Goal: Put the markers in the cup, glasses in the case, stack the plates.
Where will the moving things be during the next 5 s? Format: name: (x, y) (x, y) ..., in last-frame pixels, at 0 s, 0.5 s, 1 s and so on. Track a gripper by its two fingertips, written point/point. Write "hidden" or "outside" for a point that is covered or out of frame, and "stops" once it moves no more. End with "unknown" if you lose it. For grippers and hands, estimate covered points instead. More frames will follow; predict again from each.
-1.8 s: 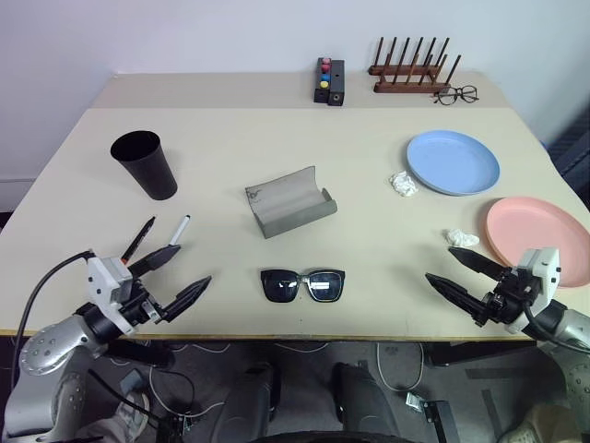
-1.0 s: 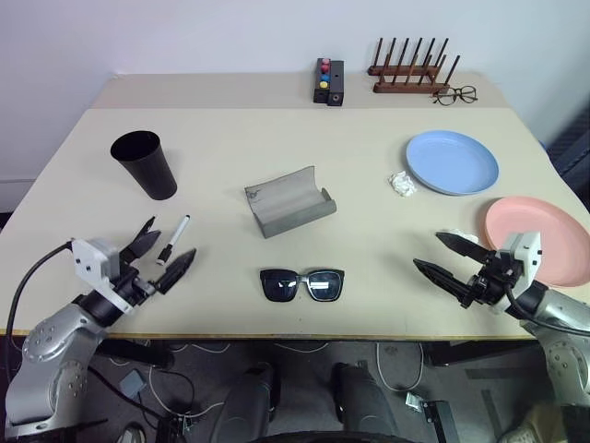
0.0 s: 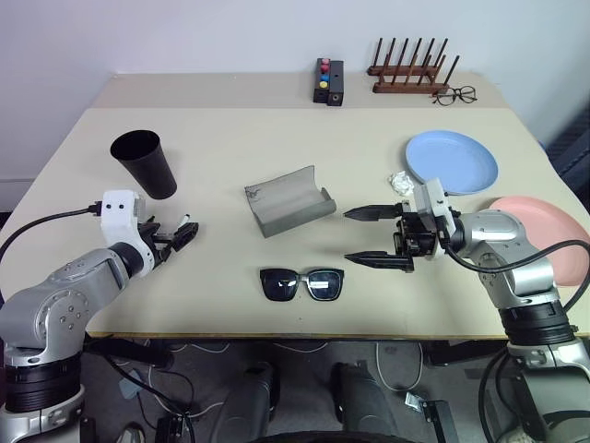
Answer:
white marker with black cap: (173, 240) (173, 240) (167, 240) (171, 241) (209, 187) (173, 137) (116, 92) (92, 86) (104, 104) (117, 111) hidden
left gripper: (159, 223)/(198, 223) (157, 234)/(194, 235) (162, 239)/(179, 239) (168, 241)/(176, 241) (206, 192)/(214, 193) (170, 142)/(178, 142) (113, 94)/(122, 93) (89, 86)/(98, 84) (100, 104)/(109, 102) (113, 112)/(121, 110) (109, 109)/(141, 106)
right gripper: (343, 214)/(344, 257) (344, 211)/(344, 252) (345, 211)/(343, 253) (343, 208)/(341, 250) (344, 200)/(340, 242) (340, 180)/(332, 217) (336, 157)/(321, 189) (328, 140)/(313, 172) stops

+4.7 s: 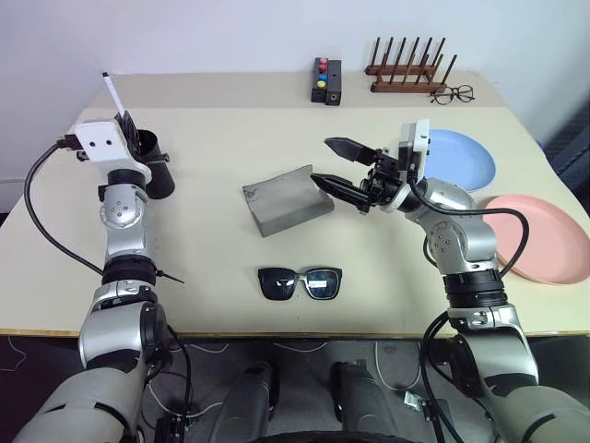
black marker with red cap: hidden hidden (122, 252) (124, 249) (124, 249) (129, 246) (131, 249) (158, 223) (135, 106) (87, 89) (72, 90)
pink plate: (540, 240) (540, 240) (527, 233) (533, 235) (533, 235) (537, 238) stops
left gripper: (118, 113)/(126, 111) (102, 106)/(151, 102) (143, 187)/(180, 203) (88, 244)/(129, 254) (79, 250)/(123, 258) (109, 236)/(147, 246) (135, 238)/(142, 242) (157, 216)/(164, 219) (131, 101)/(139, 100) (81, 86)/(90, 84) (67, 88)/(79, 85)
right gripper: (324, 140)/(310, 175) (327, 140)/(313, 174) (338, 150)/(324, 184) (333, 193)/(325, 230) (334, 213)/(332, 253) (330, 205)/(327, 246) (331, 207)/(327, 247) (328, 199)/(324, 239) (324, 177)/(316, 215) (321, 138)/(306, 173) (319, 138)/(304, 173)

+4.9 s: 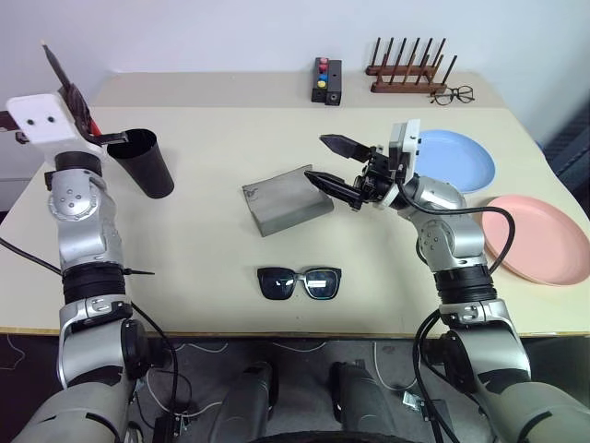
gray glasses case: (285, 202) (285, 202) (285, 202) (285, 202) (285, 202) (285, 201) (285, 200) (273, 201) (269, 206) stops
left gripper: (65, 87)/(74, 84) (75, 94)/(100, 91) (85, 101)/(126, 97) (145, 115)/(185, 121) (269, 177)/(286, 209) (274, 200)/(287, 220) (279, 223)/(288, 231) (265, 226)/(269, 232) (254, 229)/(258, 235) (254, 228)/(258, 236) (257, 220)/(257, 238)
right gripper: (319, 138)/(304, 173) (320, 139)/(305, 173) (321, 140)/(306, 174) (340, 156)/(325, 191) (384, 195)/(369, 230) (390, 206)/(374, 240) (396, 217)/(379, 251) (402, 226)/(387, 262) (405, 232)/(391, 267) stops

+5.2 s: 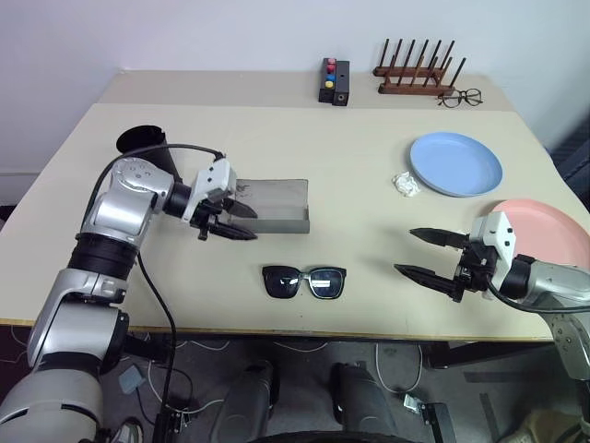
black sunglasses: (303, 281) (303, 281) (303, 281) (303, 282) (303, 284) (304, 284) (305, 284) (307, 283) (328, 229) (295, 168) (271, 205)
left gripper: (258, 217)/(257, 238) (297, 251)/(294, 272) (306, 255)/(302, 274) (305, 262)/(301, 280) (305, 269)/(303, 277) (308, 267)/(305, 280) (309, 271)/(307, 281) (310, 275)/(308, 283) (328, 223)/(326, 229) (299, 162)/(298, 169) (276, 203)/(275, 209)
right gripper: (409, 232)/(394, 266) (418, 245)/(408, 283) (422, 234)/(418, 278) (411, 236)/(407, 280) (405, 235)/(400, 279) (405, 235)/(397, 277) (406, 232)/(398, 275) (407, 229)/(398, 272) (404, 219)/(392, 259) (395, 210)/(383, 249) (386, 204)/(372, 240)

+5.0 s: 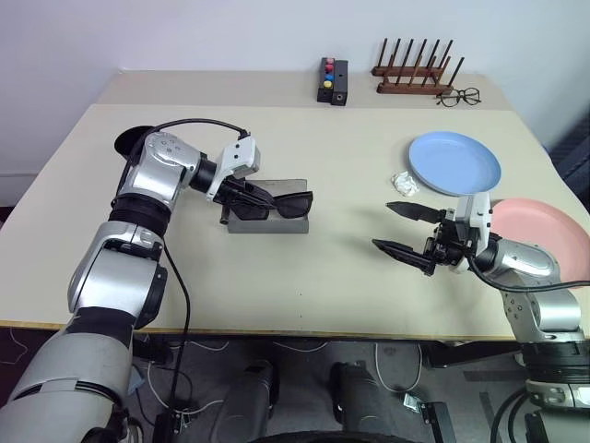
gray glasses case: (269, 207) (269, 207) (269, 207) (269, 207) (269, 209) (268, 212) (266, 225) (269, 232) stops
left gripper: (276, 203)/(275, 209) (273, 207)/(272, 213) (271, 211)/(270, 216) (271, 206)/(269, 219) (271, 174)/(273, 202) (257, 171)/(258, 175) (262, 200)/(264, 205) (288, 186)/(292, 198) (340, 179)/(357, 217) (349, 197)/(360, 238) (347, 212)/(352, 255)
right gripper: (386, 204)/(372, 240) (400, 207)/(383, 241) (414, 214)/(395, 247) (425, 219)/(403, 251) (424, 214)/(401, 247) (415, 211)/(393, 243) (417, 219)/(395, 249) (446, 222)/(417, 245) (508, 230)/(472, 243) (510, 244)/(478, 253) (498, 243)/(484, 249)

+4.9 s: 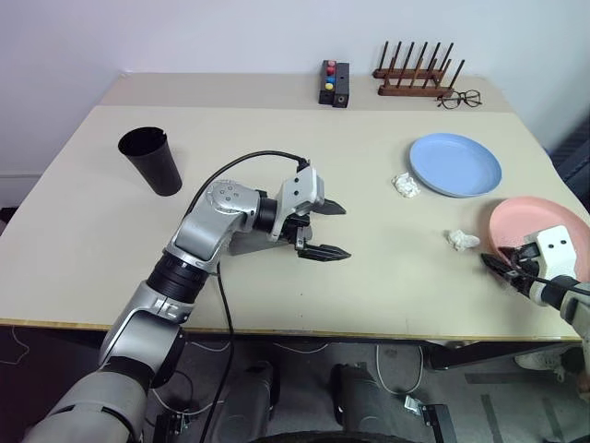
pink plate: (545, 242) (545, 227) (494, 187) (450, 158) (447, 164) (454, 157) stops
crumpled white tissue: (463, 240) (463, 240) (459, 238) (456, 237) (456, 237) (456, 237) (456, 237) (456, 237) (458, 222) (467, 153) (460, 159)
left gripper: (347, 212)/(351, 256) (348, 209)/(354, 252) (337, 203)/(348, 244) (326, 199)/(343, 238) (324, 199)/(341, 237) (325, 198)/(344, 236) (324, 204)/(340, 242) (328, 209)/(339, 249) (330, 210)/(340, 251) (328, 206)/(340, 245) (318, 197)/(334, 235)
right gripper: (498, 247)/(480, 254) (501, 225)/(498, 230) (459, 193)/(455, 198) (419, 168)/(413, 174) (422, 172)/(404, 182) (433, 162)/(427, 169) (442, 182)/(432, 193) (453, 211)/(438, 227) (460, 216)/(446, 230) (470, 151)/(461, 158) (461, 144)/(443, 154)

